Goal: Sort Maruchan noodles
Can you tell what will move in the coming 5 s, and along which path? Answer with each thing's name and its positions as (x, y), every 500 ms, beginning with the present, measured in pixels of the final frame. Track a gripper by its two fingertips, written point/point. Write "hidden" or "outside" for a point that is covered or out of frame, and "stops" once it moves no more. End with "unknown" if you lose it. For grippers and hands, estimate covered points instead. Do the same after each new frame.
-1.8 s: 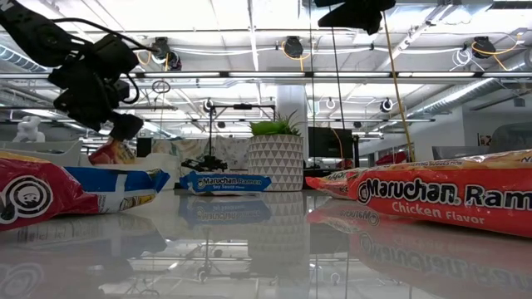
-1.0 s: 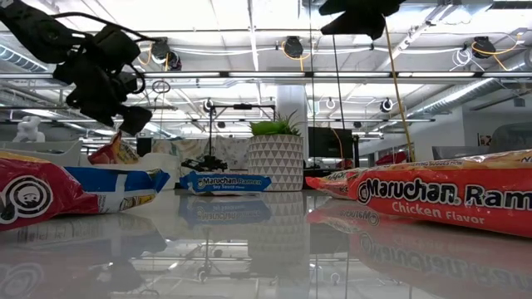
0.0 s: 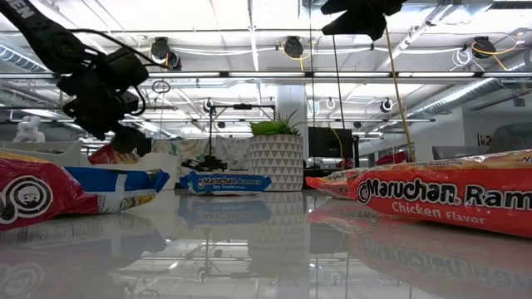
robot's left gripper: (104, 139)/(124, 152) (116, 140)/(124, 144) (124, 123)/(131, 125) (114, 129)/(121, 131) (115, 136)/(129, 136) (121, 118)/(139, 118) (134, 120)/(151, 118) (123, 147)/(142, 147) (108, 144)/(127, 147) (145, 120)/(162, 120) (170, 97)/(184, 94)
robot's right gripper: (320, 0)/(322, 20) outside/(322, 19) (324, 6)/(325, 26) (329, 3)/(329, 24) (330, 2)/(329, 23) (331, 4)/(330, 25) outside/(328, 22) outside/(318, 1) outside/(321, 7) outside/(325, 15) outside/(336, 4)

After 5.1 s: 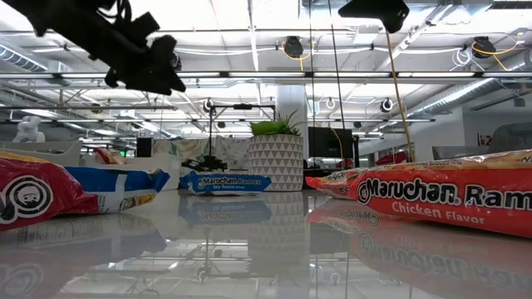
robot's left gripper: (172, 92)/(186, 88) (168, 84)/(178, 73) (153, 103)/(155, 90) (136, 112)/(136, 95) (143, 77)/(139, 51) (146, 17)/outside outside (155, 25)/(152, 2) (151, 23)/outside stops
robot's right gripper: outside/(339, 2) outside outside outside outside outside outside/(277, 37) (149, 20)/(174, 88) (98, 126)/(132, 144) (61, 216)/(109, 205) (59, 222)/(79, 216)

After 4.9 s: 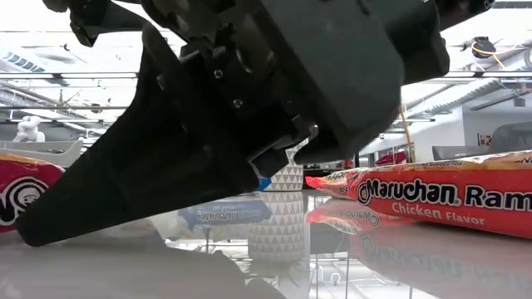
dark red roast beef ramen packet: (19, 192) (38, 161) (56, 131) (71, 107) (71, 108) (73, 114) (79, 126) (117, 115) (231, 175) (256, 192) (256, 192)
robot's left gripper: (151, 24)/outside (150, 27)/(145, 2) (141, 44)/(125, 11) (118, 24)/outside (123, 26)/outside (113, 96)/outside (127, 86)/(90, 46) (142, 58)/(121, 34) (183, 19)/(173, 3) (197, 62)/(194, 51) (203, 74)/(202, 65)
robot's right gripper: (53, 227)/(85, 217) (82, 168)/(82, 168) outside outside outside outside (155, 24)/(155, 24) (212, 11)/(213, 12) outside (295, 85)/(296, 94) (307, 134)/(307, 158)

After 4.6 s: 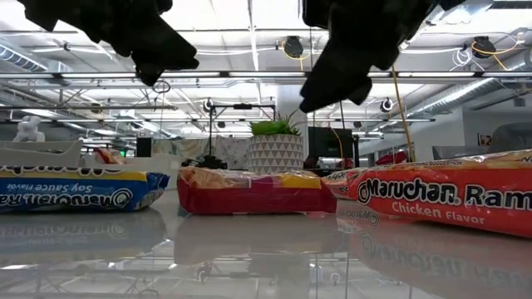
dark red roast beef ramen packet: (256, 192) (256, 192) (255, 192) (254, 191) (247, 182) (241, 173) (273, 135) (290, 116) (281, 105) (268, 88) (269, 85)
robot's left gripper: (197, 66)/(194, 55) (205, 76)/(204, 68) (208, 74)/(208, 66) (208, 74)/(207, 65) (207, 74)/(207, 65) (202, 85)/(203, 77) (197, 100)/(197, 92) (216, 96)/(206, 71) (228, 120)/(215, 98) (232, 112)/(218, 83) (231, 101)/(224, 88)
robot's right gripper: (302, 87)/(303, 101) (311, 153)/(313, 168) (311, 169)/(312, 180) (323, 203)/(324, 209) (314, 206)/(314, 206) (301, 152)/(301, 152) (305, 62)/(305, 62) (304, 51)/(304, 51) (294, 38)/(294, 38) (280, 21)/(280, 21) (278, 16)/(278, 16)

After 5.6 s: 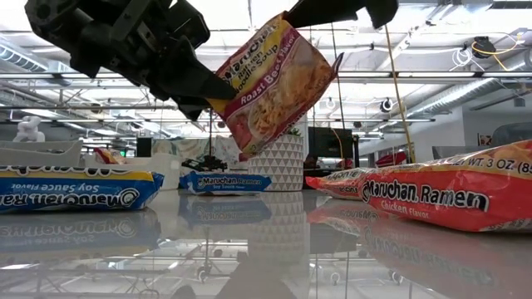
dark red roast beef ramen packet: (273, 86) (256, 143) (238, 140) (222, 120) (193, 119) (165, 122) (151, 128) (140, 136) (141, 152) (139, 162) (128, 161)
robot's left gripper: (236, 101)/(233, 94) (244, 108)/(242, 103) (237, 101)/(237, 97) (220, 84)/(222, 82) (191, 92)/(195, 92) (166, 94)/(171, 96) (146, 95)/(152, 98) (141, 108)/(147, 110) (149, 129)/(155, 131) (144, 147)/(150, 149) (123, 132)/(129, 136)
robot's right gripper: (284, 18)/(285, 15) outside outside outside outside outside outside outside outside stops

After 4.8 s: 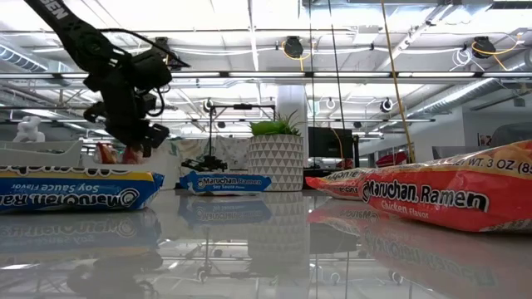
dark red roast beef ramen packet: (133, 164) (121, 158) (119, 160) (119, 156) (119, 155) (126, 158) (133, 159) (136, 158) stops
robot's left gripper: (131, 145)/(137, 148) (117, 138)/(123, 141) (110, 137)/(123, 144) (117, 137)/(132, 141) (115, 147)/(137, 152) (131, 143)/(134, 145) (144, 129)/(146, 129) (135, 120)/(138, 121) (142, 136)/(145, 137) (129, 143)/(142, 148) (164, 140)/(176, 141)

